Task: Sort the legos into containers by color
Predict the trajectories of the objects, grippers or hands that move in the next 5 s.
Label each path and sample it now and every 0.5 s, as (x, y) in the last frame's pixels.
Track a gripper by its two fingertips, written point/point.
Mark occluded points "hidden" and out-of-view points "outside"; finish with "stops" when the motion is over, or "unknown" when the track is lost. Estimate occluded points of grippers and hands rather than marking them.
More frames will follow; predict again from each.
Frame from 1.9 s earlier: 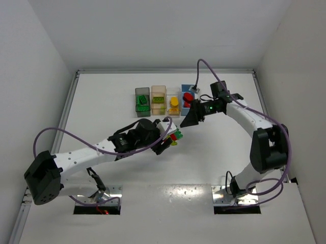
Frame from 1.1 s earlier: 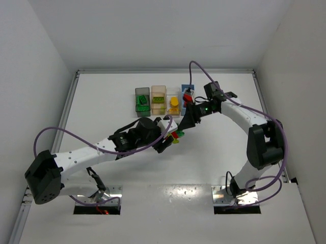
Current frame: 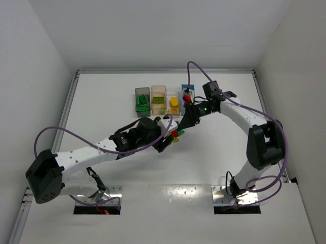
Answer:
small square green brick: (179, 131) (176, 121) (174, 136) (176, 149) (176, 151) (176, 151) (176, 151) hidden hidden hidden hidden
green brick: (181, 133) (185, 120) (168, 106) (148, 100) (142, 104) (143, 107) stops
curved red brick: (175, 134) (166, 129) (142, 115) (128, 110) (127, 110) (133, 112) (136, 112) (135, 111) (132, 109) (128, 107) (127, 106)
small square lime brick: (176, 140) (167, 135) (145, 120) (132, 115) (131, 115) (136, 117) (139, 117) (139, 117) (135, 114) (131, 112) (130, 111)
curved lime brick: (171, 136) (162, 132) hidden hidden hidden hidden (132, 116) (132, 115) hidden hidden hidden
red brick: hidden hidden (128, 111) (124, 111) (122, 111) (126, 112) (129, 112) (129, 112) (126, 110) (122, 108) (120, 107)
robot's left gripper: (164, 131)/(171, 142) (157, 132)/(165, 142) (131, 119)/(143, 123) (116, 117)/(128, 118) (116, 118)/(128, 120) (122, 119)/(134, 121) (127, 120)/(138, 123) (126, 119)/(137, 121) (124, 118)/(135, 121) (116, 115)/(128, 116) (116, 114)/(128, 115)
robot's right gripper: (178, 128)/(179, 127) (183, 118)/(184, 117) (171, 108)/(173, 107) (137, 90)/(140, 89) (138, 99)/(145, 96) (176, 126)/(179, 114) (183, 156)/(184, 143) (177, 156)/(177, 144) (175, 151)/(176, 147) (151, 91)/(153, 87) (142, 103)/(145, 100)

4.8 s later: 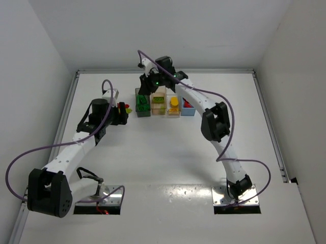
curved red brick: (125, 106) (128, 106) (147, 116) (163, 123) (169, 120) (173, 120) (179, 106) (184, 100) (188, 102) stops
small square lime brick: (129, 110) (132, 111) (150, 124) (165, 132) (170, 130) (174, 129) (175, 127) (190, 128) (207, 130) (209, 130) (209, 130)
curved lime brick: hidden hidden (147, 121) (159, 126) (164, 123) (168, 123) (167, 126) (166, 126) (165, 123) (166, 120) (167, 118)
red brick: (120, 107) (121, 107) (142, 123) (156, 130) (161, 127) (163, 126) (161, 126) (159, 125) (158, 122) (158, 119) (158, 117)
robot's left gripper: (115, 114)/(127, 115) (118, 114)/(129, 115) (136, 120)/(145, 126) (157, 126)/(163, 137) (160, 122)/(166, 133) (164, 122)/(170, 132) (162, 123)/(168, 133) (157, 121)/(164, 131) (155, 119)/(163, 128) (157, 117)/(165, 125) (158, 115)/(166, 124)
robot's right gripper: (140, 92)/(142, 90) (140, 105)/(145, 100) (171, 79)/(174, 81) (175, 111)/(178, 114) (174, 125)/(179, 122) (170, 125)/(173, 122) (173, 121)/(174, 120) (185, 99)/(188, 98) (181, 103)/(192, 99) (169, 114)/(173, 111) (165, 121)/(170, 118)

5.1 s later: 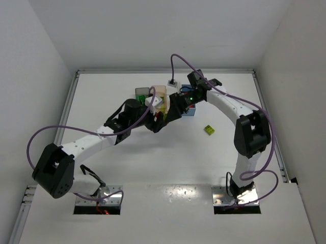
curved lime brick: (167, 118) (169, 117) (188, 95) (211, 96) (216, 95) (226, 97) (237, 101) (242, 102) (245, 103) stops
red brick: (158, 117) (160, 117) (168, 126) (190, 92) (190, 99) stops
robot's left gripper: (159, 115)/(167, 123) (159, 114)/(167, 123) (162, 124)/(169, 132) (183, 88)/(192, 91) (181, 91)/(193, 95) (185, 99)/(194, 109) (203, 129)/(199, 144) (208, 126)/(205, 139) (210, 122)/(208, 135) (210, 122)/(209, 133) (211, 122)/(209, 133)
robot's right gripper: (165, 121)/(170, 118) (168, 118)/(170, 118) (187, 97)/(189, 96) (210, 97)/(213, 97) (217, 97)/(220, 97) (219, 97)/(222, 97) (235, 101)/(238, 103) (241, 102)/(244, 104) (243, 102)/(246, 105) stops

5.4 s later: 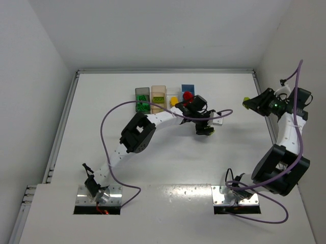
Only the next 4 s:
small square lime brick: (210, 131) (213, 132) (195, 133) (181, 92) (165, 98) (159, 103) stops
curved lime brick: (247, 103) (248, 104) (242, 103) (216, 92) (197, 86) (175, 89) (161, 97) (160, 103) (158, 104)
robot's left gripper: (211, 125)/(209, 135) (212, 129)/(211, 134) (195, 129)/(196, 134) (165, 90)/(170, 93) (155, 97)/(162, 99) (145, 88)/(158, 91) (122, 83)/(138, 84) (123, 91)/(139, 94) (123, 95)/(138, 98)
robot's right gripper: (245, 102)/(247, 105) (245, 103)/(248, 106) (239, 103)/(242, 105) (209, 88)/(212, 89) (194, 85)/(196, 85) (173, 87)/(176, 86) (162, 101)/(165, 100) (158, 105)/(163, 102) (160, 96)/(169, 90)

